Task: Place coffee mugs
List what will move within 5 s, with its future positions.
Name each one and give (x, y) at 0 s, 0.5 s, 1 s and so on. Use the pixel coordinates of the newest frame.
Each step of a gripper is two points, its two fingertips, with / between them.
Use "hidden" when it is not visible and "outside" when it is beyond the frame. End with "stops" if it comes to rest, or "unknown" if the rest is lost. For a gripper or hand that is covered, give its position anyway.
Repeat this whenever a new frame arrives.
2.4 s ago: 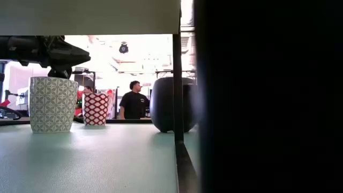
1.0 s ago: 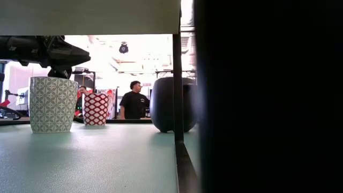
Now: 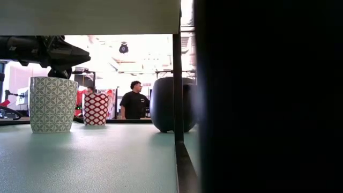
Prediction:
red and white patterned mug: (96, 109) (96, 109) (96, 109) (96, 109) (96, 109) (96, 109) (96, 109) (96, 109) (98, 108) (105, 100) (102, 74)
black robot gripper: (91, 58)/(89, 53) (91, 58)/(89, 53) (92, 59)/(92, 54) (93, 51)/(94, 47) (97, 58)/(100, 54) (102, 67)/(106, 65) (105, 85)/(110, 84) (99, 92)/(106, 93) (103, 101)/(108, 101) (112, 92)/(115, 93) (114, 73)/(117, 74)

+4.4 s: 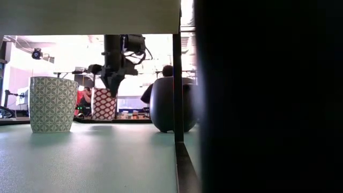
red and white patterned mug: (104, 104) (108, 81) (80, 45) hidden hidden hidden hidden hidden hidden hidden hidden
black robot gripper: (111, 96)/(114, 98) (114, 73)/(117, 74) outside outside outside outside outside outside outside outside outside

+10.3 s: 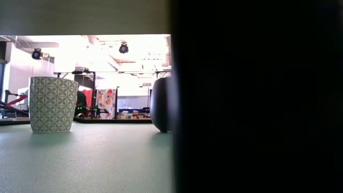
black robot gripper: outside outside (73, 60)/(85, 54) (69, 82)/(81, 79) (70, 90)/(76, 90) (69, 87)/(73, 88) outside outside outside outside outside

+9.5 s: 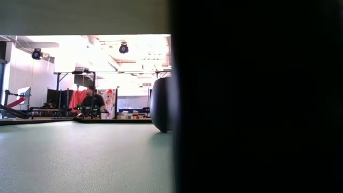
round black mug: (174, 105) (174, 105) (174, 105) (174, 105) (173, 103) (164, 86) (133, 47) hidden hidden hidden hidden
black robot gripper: outside outside (162, 53)/(166, 51) (165, 72)/(169, 71) (167, 90)/(172, 89) (159, 73)/(165, 72) (129, 33)/(133, 32) outside outside outside outside

